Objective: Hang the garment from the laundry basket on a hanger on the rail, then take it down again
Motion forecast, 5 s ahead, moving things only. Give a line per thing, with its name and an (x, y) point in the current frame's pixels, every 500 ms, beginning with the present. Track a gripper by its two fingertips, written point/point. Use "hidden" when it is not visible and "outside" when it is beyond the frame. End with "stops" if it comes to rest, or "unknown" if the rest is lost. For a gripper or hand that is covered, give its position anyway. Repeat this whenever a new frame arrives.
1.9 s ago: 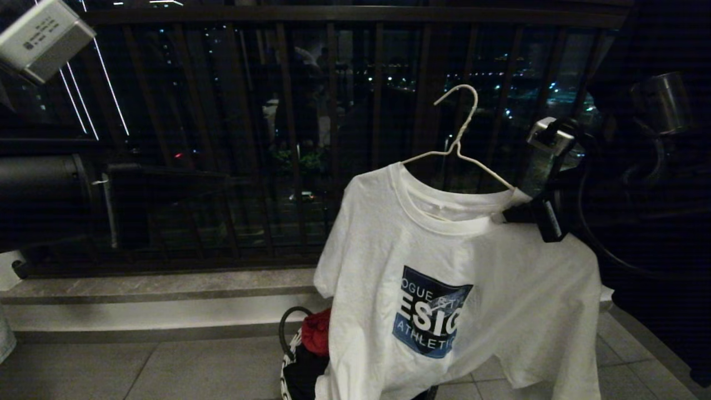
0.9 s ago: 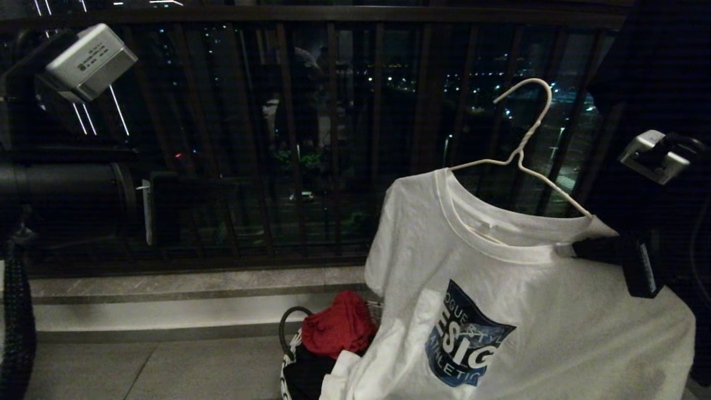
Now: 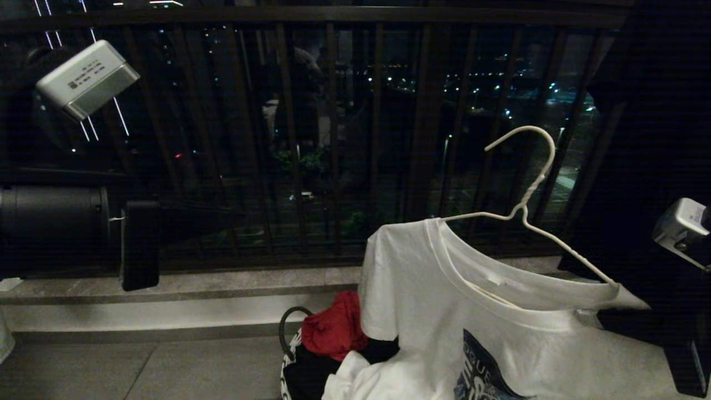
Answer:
white printed T-shirt: (520, 350) (520, 354) (517, 360) (521, 369) (525, 376) (526, 379) (526, 375) (527, 368) (528, 361) (533, 328) (538, 296)
white wire hanger: (527, 248) (527, 253) (532, 262) (552, 274) (568, 283) (577, 289) (579, 282) (579, 267) (580, 253) (567, 205) (555, 156)
robot's left gripper: (246, 211)/(248, 212) (246, 210)/(248, 210) (246, 228)/(248, 229) (253, 247)/(254, 249) (260, 258)/(261, 260) (254, 258)/(255, 260) (243, 260)/(244, 263) (234, 258)/(234, 261) (221, 249)/(221, 252) (226, 259)/(227, 261) (229, 263)/(229, 266)
robot's right gripper: (580, 310)/(581, 308) (580, 316)/(582, 313) (593, 327)/(595, 323) (617, 344)/(619, 340) (633, 357)/(634, 353) (644, 367)/(646, 363) (649, 370)/(650, 366) (651, 369)/(652, 364) (638, 331)/(639, 327) (611, 255)/(614, 253) (590, 213)/(593, 211)

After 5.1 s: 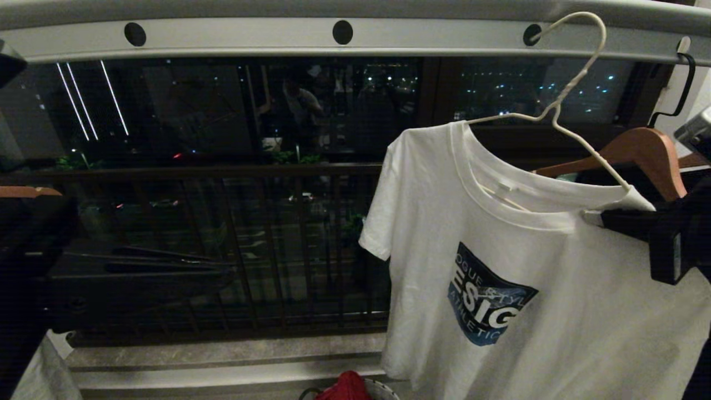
white printed T-shirt: (539, 291) (531, 292) (528, 296) (525, 298) (520, 299) (514, 299) stops
white wire hanger: (553, 150) (531, 158) (525, 162) (524, 163) (522, 164) (519, 164) (518, 164) (520, 161) (517, 161) stops
robot's left gripper: (228, 263)/(229, 266) (217, 259)/(218, 262) (212, 257)/(212, 260) (209, 256)/(210, 259) (203, 256)/(203, 259) (88, 329)/(87, 333) outside outside outside outside outside
robot's right gripper: (588, 212)/(590, 210) (568, 215)/(570, 213) (556, 222)/(576, 207) (576, 220)/(612, 189) (678, 191)/(695, 176) outside outside outside outside outside outside

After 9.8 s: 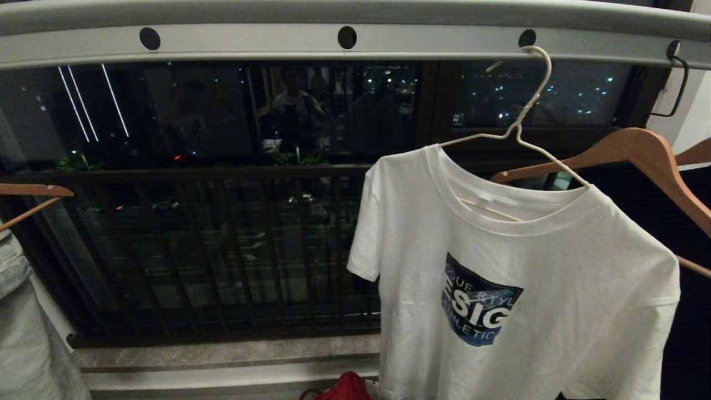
white printed T-shirt: (514, 293) (511, 295) (516, 298) (521, 300) (523, 297) (519, 295) (514, 294) (519, 293) (523, 289) (529, 289) (537, 289)
white wire hanger: (517, 161) (514, 163) (519, 165) (523, 166) (524, 164) (521, 162) (516, 160) (517, 160) (523, 155) (533, 153) (543, 152)
robot's right gripper: outside outside (701, 161)/(702, 161) (602, 132)/(620, 120) (526, 128)/(558, 113) (488, 135)/(522, 119) (484, 127)/(494, 122) (482, 124)/(484, 124) (486, 118)/(488, 117) (493, 117)/(495, 116) (504, 112)/(506, 111)

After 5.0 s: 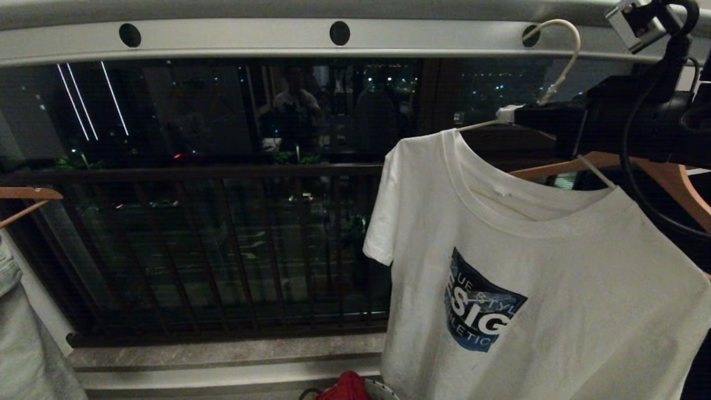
white printed T-shirt: (537, 289) (545, 292) (555, 306) (542, 328) (508, 331) (480, 333) (471, 339) (462, 346) (453, 353) stops
white wire hanger: (543, 152) (570, 155) (592, 169) (558, 201) (503, 213) (475, 223) (461, 230) (451, 238) (441, 247) (435, 251) (440, 253)
robot's left gripper: outside outside outside outside (39, 363)/(41, 365) (221, 291)/(222, 292) (335, 259)/(336, 260) (346, 247)/(366, 252) (335, 247)/(379, 259) (332, 252)/(382, 268) (329, 245)/(383, 259)
robot's right gripper: (504, 112)/(506, 111) (525, 110)/(527, 109) (546, 122)/(548, 120) (515, 158)/(517, 156) (467, 170)/(469, 169) (445, 188)/(447, 187) (431, 199)/(433, 199) (412, 214)/(414, 212) (407, 219)/(409, 217) stops

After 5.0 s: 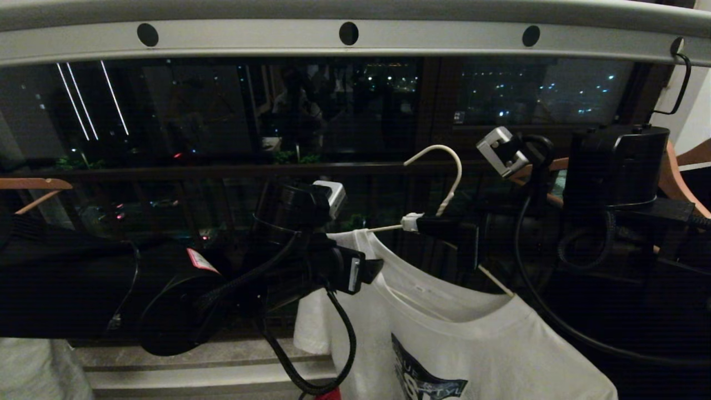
white printed T-shirt: (450, 356) (450, 360) (446, 355) (444, 351) (438, 342) (431, 333) (423, 326) (419, 329) (418, 345) (388, 365) (330, 372)
white wire hanger: (440, 253) (440, 255) (439, 252) (438, 249) (438, 248) (439, 247) (437, 247) (434, 248) (430, 246) (424, 237) (422, 224)
robot's left gripper: (329, 245)/(383, 259) (334, 247)/(389, 262) (316, 236)/(371, 250) (323, 237)/(357, 246) (337, 236)/(340, 237) (319, 216)/(322, 217) (305, 203)/(308, 203) (304, 208)/(307, 207) (321, 227)/(323, 227) (347, 255)/(349, 255) (349, 259)/(351, 260)
robot's right gripper: (406, 221)/(408, 219) (405, 221)/(407, 220) (405, 217)/(407, 216) (406, 215)/(409, 213) (412, 210)/(414, 208) (424, 202)/(426, 201) (422, 208)/(424, 207) (421, 209)/(423, 208) (419, 203)/(422, 202) (415, 187)/(417, 186) (419, 182)/(421, 181)

